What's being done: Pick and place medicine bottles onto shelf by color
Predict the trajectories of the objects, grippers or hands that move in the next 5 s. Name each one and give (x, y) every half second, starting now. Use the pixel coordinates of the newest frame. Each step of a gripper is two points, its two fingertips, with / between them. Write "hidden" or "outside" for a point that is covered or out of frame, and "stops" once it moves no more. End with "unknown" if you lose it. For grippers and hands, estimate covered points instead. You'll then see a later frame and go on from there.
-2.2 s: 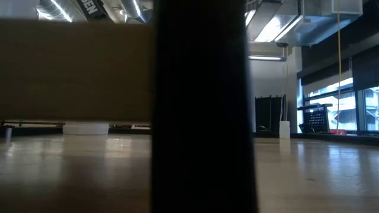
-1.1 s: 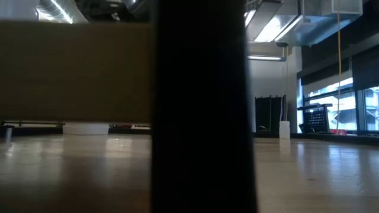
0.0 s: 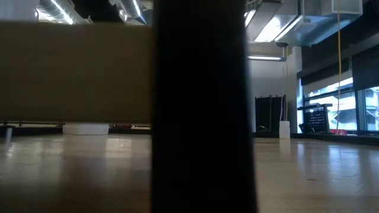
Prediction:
pink medicine bottle: hidden (113, 25) (90, 16) (60, 13) (41, 12) hidden hidden hidden hidden hidden hidden
left gripper: (108, 33)/(129, 33) (99, 18)/(123, 18) (76, 7)/(101, 7) outside outside outside outside outside outside outside outside

